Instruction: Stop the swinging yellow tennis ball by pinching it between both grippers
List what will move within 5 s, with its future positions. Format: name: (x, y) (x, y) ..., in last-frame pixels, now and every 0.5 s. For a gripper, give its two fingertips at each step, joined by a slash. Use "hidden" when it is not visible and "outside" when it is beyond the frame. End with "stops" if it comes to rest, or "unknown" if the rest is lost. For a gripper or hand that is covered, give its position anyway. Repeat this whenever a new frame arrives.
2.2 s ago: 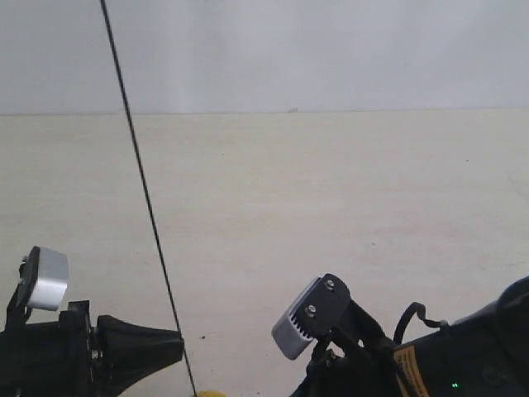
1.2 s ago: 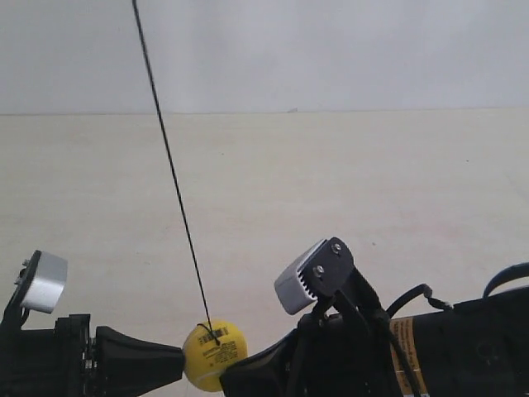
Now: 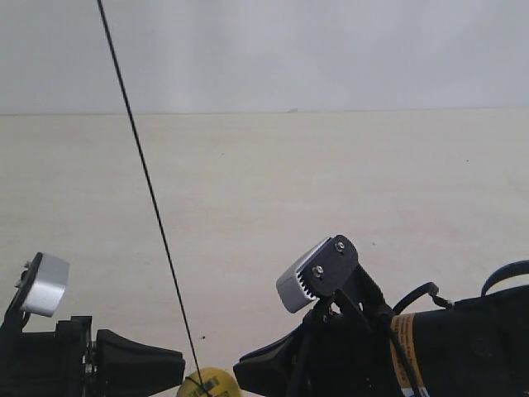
yellow tennis ball: (210, 395) (207, 395) (203, 395) (200, 395) (197, 395) (197, 395) (196, 391) (194, 379) (193, 371) (193, 369) (193, 380)
robot's left gripper: (182, 366)/(183, 369) (185, 377)/(186, 380) (186, 389)/(187, 392) (182, 379)/(183, 382) (155, 395)/outside (156, 395)/outside outside outside outside (161, 395)/outside (154, 387)/(156, 391)
robot's right gripper: (238, 376)/(238, 376) outside outside outside outside outside outside outside outside outside (243, 389)/(243, 389)

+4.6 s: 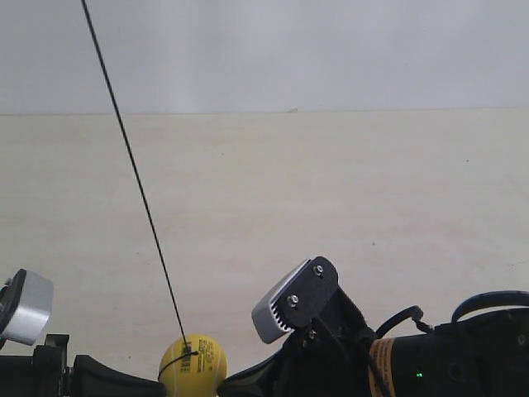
yellow tennis ball: (193, 368) (193, 383) (194, 395) (184, 377) (194, 383) (187, 395) (186, 384) (195, 368) (192, 377) (194, 387) (202, 395)
robot's left gripper: (161, 395)/outside (145, 381)/(147, 384) (123, 347)/(126, 349) (80, 283)/(83, 284) (20, 217)/(23, 218) outside outside outside outside outside outside
robot's right gripper: outside (252, 386)/(252, 386) (275, 363)/(275, 363) (324, 278)/(324, 278) (426, 209)/(426, 209) (524, 181)/(524, 181) outside stops

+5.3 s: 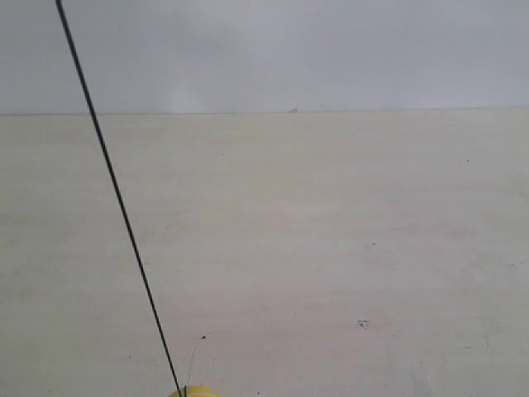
yellow tennis ball: (195, 395) (195, 381) (207, 379) (196, 395) (202, 382) (192, 395) (189, 395) (202, 395) (185, 395) (178, 392) (192, 395)

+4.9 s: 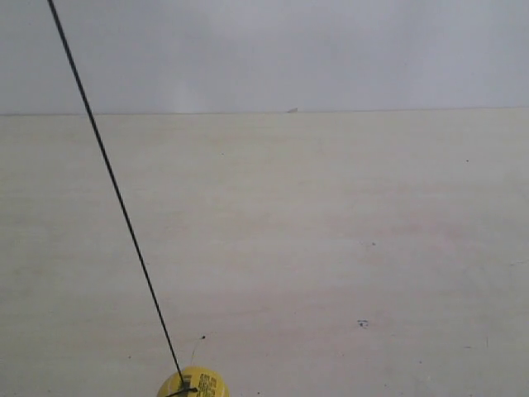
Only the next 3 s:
yellow tennis ball: (193, 395) (189, 395) (190, 395) (196, 395) (200, 395) (194, 388) (188, 381)

